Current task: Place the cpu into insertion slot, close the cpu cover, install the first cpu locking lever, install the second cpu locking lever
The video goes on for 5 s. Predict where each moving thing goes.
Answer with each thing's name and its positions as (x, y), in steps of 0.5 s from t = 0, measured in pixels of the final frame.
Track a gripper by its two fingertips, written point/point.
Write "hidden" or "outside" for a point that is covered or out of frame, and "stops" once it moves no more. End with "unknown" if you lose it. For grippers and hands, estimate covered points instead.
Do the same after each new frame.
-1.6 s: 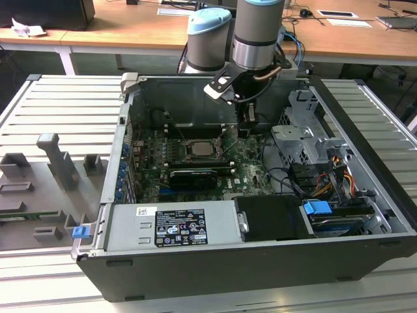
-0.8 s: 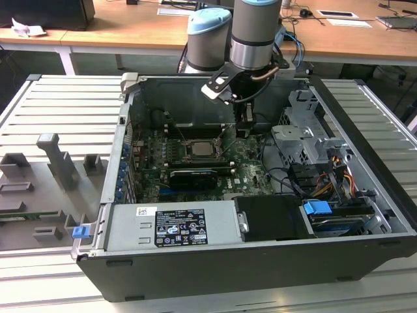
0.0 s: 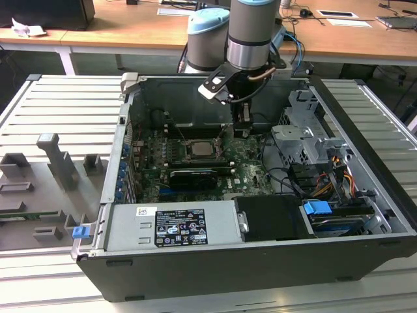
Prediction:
metal CPU socket cover: (225, 140) (224, 139) (223, 139) (222, 138) (222, 138) (221, 138) (219, 138) (218, 138) (215, 140) (212, 143) (208, 146)
gripper: (237, 139)/(237, 139) (235, 139)/(235, 139) (235, 139)/(235, 139) (233, 140)/(233, 139) (231, 140)/(231, 139) (229, 140)/(229, 139) (228, 140)/(227, 139) (226, 140)/(226, 139) (224, 140)/(224, 140) (221, 140)/(221, 140) (220, 141)/(220, 141)

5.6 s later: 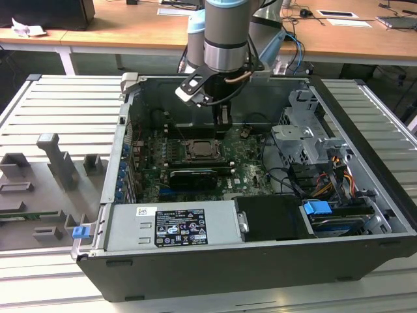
gripper: (219, 142)/(219, 141) (216, 142)/(216, 142) (210, 142)/(210, 142) (206, 142)/(206, 142) (204, 142)/(204, 142) (202, 142)/(202, 142) (203, 139)/(203, 138) (203, 136)/(203, 135) stops

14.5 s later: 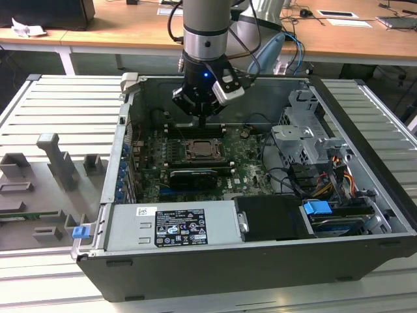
gripper: (201, 131)/(201, 131) (201, 131)/(201, 131) (198, 131)/(198, 131) (192, 131)/(192, 131) (189, 131)/(189, 131) (188, 129)/(188, 129) (188, 129)/(188, 129) (186, 130)/(186, 130) (184, 130)/(184, 130) (179, 130)/(179, 130) (175, 130)/(175, 130)

